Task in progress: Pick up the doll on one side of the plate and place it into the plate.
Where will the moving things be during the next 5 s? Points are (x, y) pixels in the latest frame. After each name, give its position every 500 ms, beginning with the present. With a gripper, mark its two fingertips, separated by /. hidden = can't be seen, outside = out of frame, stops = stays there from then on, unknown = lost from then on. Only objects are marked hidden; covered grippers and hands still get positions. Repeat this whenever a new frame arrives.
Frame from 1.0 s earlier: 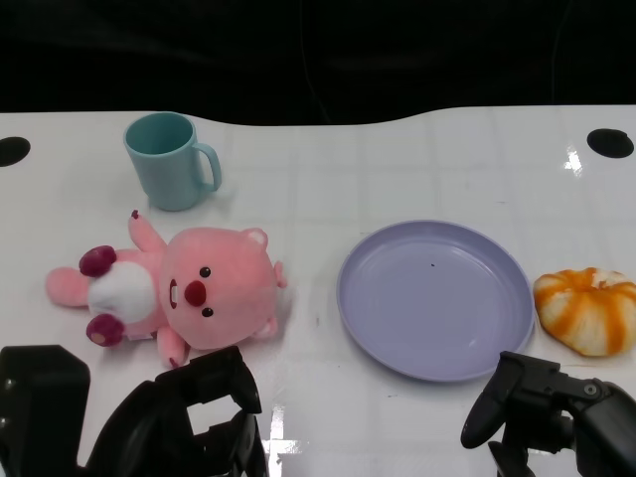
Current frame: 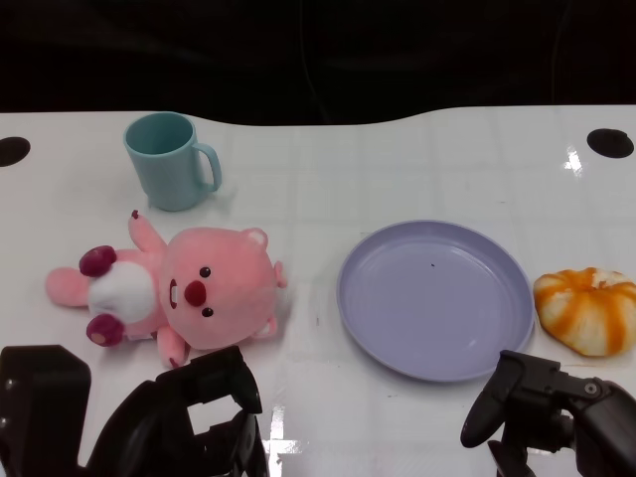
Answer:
pink plush doll: (177, 288) (177, 288) (177, 288) (177, 288) (177, 288) (177, 288) (177, 288) (177, 285) (177, 282) (185, 284) (200, 280)
left gripper: (248, 419)/(259, 410) (230, 406)/(258, 359) (212, 394)/(257, 307) (196, 340)/(206, 219) (157, 330)/(158, 188) (141, 326)/(146, 204) (145, 336)/(165, 235) (144, 329)/(163, 244) (142, 321)/(161, 253) (156, 325)/(166, 256) (178, 318)/(176, 244)

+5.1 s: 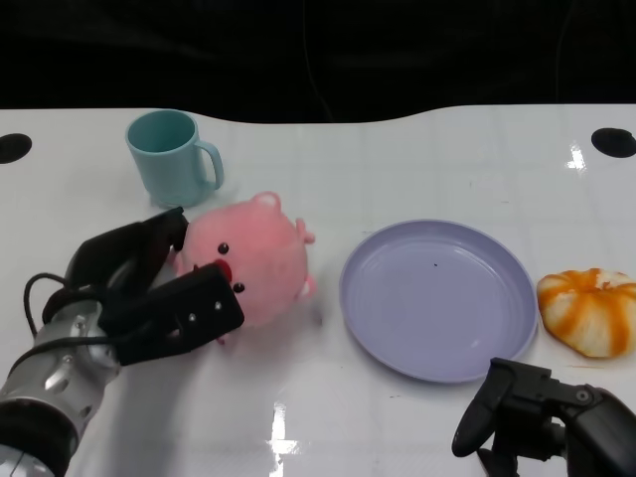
pink plush doll: (204, 279) (262, 239) (316, 249) (369, 271) (423, 294) stops
left gripper: (183, 316)/(179, 241) (241, 280)/(237, 196) (296, 283)/(295, 195) (350, 297)/(353, 205) (404, 310)/(411, 215) (410, 296)/(435, 185) (394, 278)/(407, 168) (344, 292)/(366, 221) (294, 335)/(325, 313) (273, 386)/(304, 380) (260, 406)/(288, 396)
right gripper: (479, 450)/(457, 452) (477, 444)/(455, 446) (478, 444)/(455, 447) (480, 446)/(455, 449) (482, 447)/(456, 451) (484, 446)/(459, 449) (492, 444)/(468, 447) (495, 444)/(472, 446) (492, 442)/(469, 444) (494, 434)/(470, 436) (499, 431)/(476, 432)

